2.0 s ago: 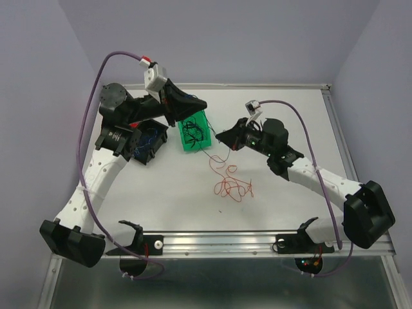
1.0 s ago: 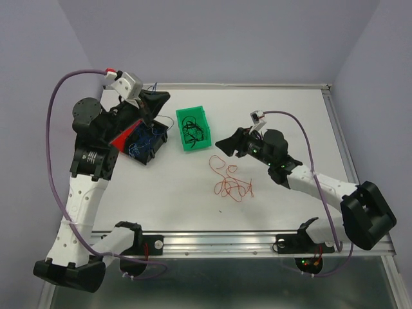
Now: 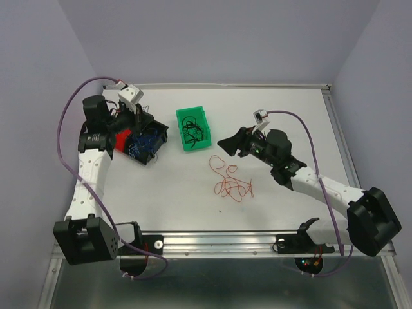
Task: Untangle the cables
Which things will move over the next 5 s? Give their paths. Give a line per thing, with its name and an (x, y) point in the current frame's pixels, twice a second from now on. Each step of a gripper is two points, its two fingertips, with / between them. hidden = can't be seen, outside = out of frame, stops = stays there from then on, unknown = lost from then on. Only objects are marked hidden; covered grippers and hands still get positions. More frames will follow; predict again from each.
thin blue cable: (145, 135) (138, 128) (141, 136) (144, 141) (143, 142) (136, 140) (132, 139) stops
red bin: (124, 129) (124, 129) (124, 129) (124, 129) (124, 129) (118, 123) stops
black bin: (146, 140) (146, 140) (146, 140) (146, 140) (146, 140) (139, 137) (136, 136) stops
robot's left gripper: (153, 116)/(153, 116) (145, 114)/(145, 114) (148, 127)/(148, 127) (159, 132)/(159, 132) (164, 135)/(164, 135) (159, 144)/(159, 144) (154, 142)/(154, 142) (146, 133)/(146, 133) (144, 135)/(145, 136) (134, 127)/(136, 128) (138, 127)/(139, 128)

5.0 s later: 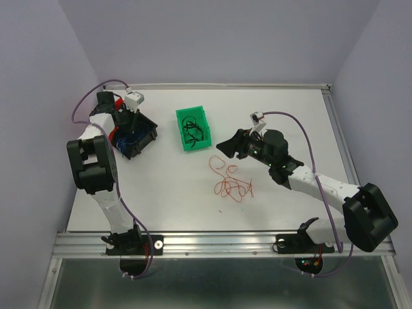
thin blue cable: (130, 137) (130, 137) (130, 137) (130, 137) (130, 137) (128, 135) (139, 137) (172, 148) stops
long orange cable: (227, 182) (227, 182) (227, 182) (226, 182) (222, 182) (223, 182) (223, 176) (222, 164) (214, 142) (205, 136) (183, 142)
red bin: (116, 121) (116, 121) (116, 121) (116, 121) (115, 120) (111, 118) (118, 126) (154, 133) stops
black bin: (136, 136) (136, 136) (136, 136) (136, 136) (135, 135) (133, 131) (142, 135) (176, 145) stops
green bin with black cables: (194, 129) (194, 129) (194, 129) (194, 129) (194, 129) (194, 129) (194, 129) (210, 127) stops
robot's left gripper: (139, 127)/(140, 127) (131, 123)/(140, 128) (119, 106)/(137, 117) (111, 116)/(129, 126) (112, 117)/(129, 126) (117, 121)/(126, 126) (127, 128)/(132, 130) (156, 136)/(166, 141) (146, 134)/(163, 144) (148, 128)/(163, 147) (169, 132)/(178, 157)
robot's right gripper: (216, 146)/(225, 144) (219, 148)/(231, 148) (220, 178)/(241, 175) (221, 188)/(242, 184) (232, 188)/(232, 188) (233, 184)/(233, 184) (234, 173)/(234, 173) (230, 157)/(230, 157) (221, 136)/(221, 136) (210, 126)/(210, 126) (188, 131)/(188, 131)

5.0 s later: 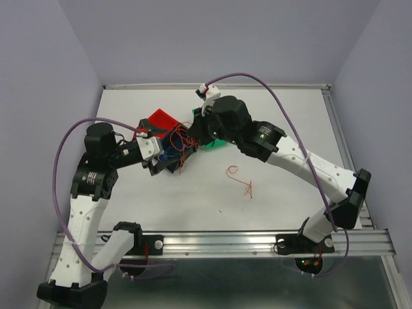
long orange cable: (183, 142) (185, 147) (190, 154) (157, 132) (141, 115) (148, 122) (150, 127) (152, 131) (152, 131) (152, 131) hidden
short orange cable: (241, 181) (241, 181) (241, 181) (241, 181) (241, 181) (241, 181) (241, 181) (241, 181) (237, 180) (224, 162) (215, 152)
robot's left gripper: (169, 132)/(178, 157) (187, 131)/(192, 145) (192, 139)/(192, 139) (158, 118)/(158, 118) (141, 103)/(141, 103) (147, 110)/(147, 110) (153, 122)/(153, 122) (155, 136)/(156, 137) (149, 121)/(157, 128) (181, 122)/(188, 138) (210, 134)/(213, 153)
robot's right gripper: (188, 131)/(188, 131) (177, 137)/(177, 137) (184, 140)/(194, 133) (208, 140)/(227, 132) (219, 158)/(240, 153) (226, 170)/(247, 167) (230, 179)/(251, 176) (236, 183)/(257, 181) (247, 187)/(247, 187) (235, 165)/(235, 165) (222, 150)/(222, 150)

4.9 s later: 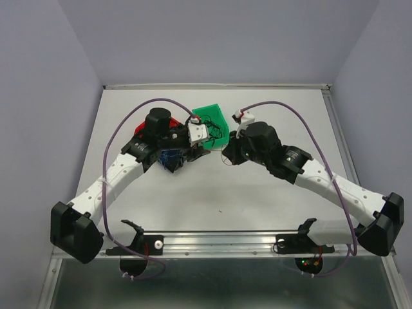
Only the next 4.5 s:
short orange cable: (217, 153) (209, 148) (183, 135) (153, 121) (150, 120) (145, 128) (148, 133) stops
robot's left gripper: (206, 132)/(210, 151) (218, 148)/(218, 148) (190, 128)/(190, 128) (155, 115)/(155, 115) (157, 115)/(157, 115) (152, 125)/(152, 125) (163, 133)/(164, 134) (148, 119)/(161, 127) (127, 120)/(147, 130) (127, 141)/(151, 151)
robot's right gripper: (224, 151)/(224, 151) (217, 149)/(218, 149) (221, 149)/(240, 142) (225, 151)/(244, 145) (227, 151)/(246, 145) (228, 152)/(247, 146) (228, 153)/(248, 148) (228, 153)/(248, 148) (241, 151)/(262, 148) (259, 156)/(279, 154)

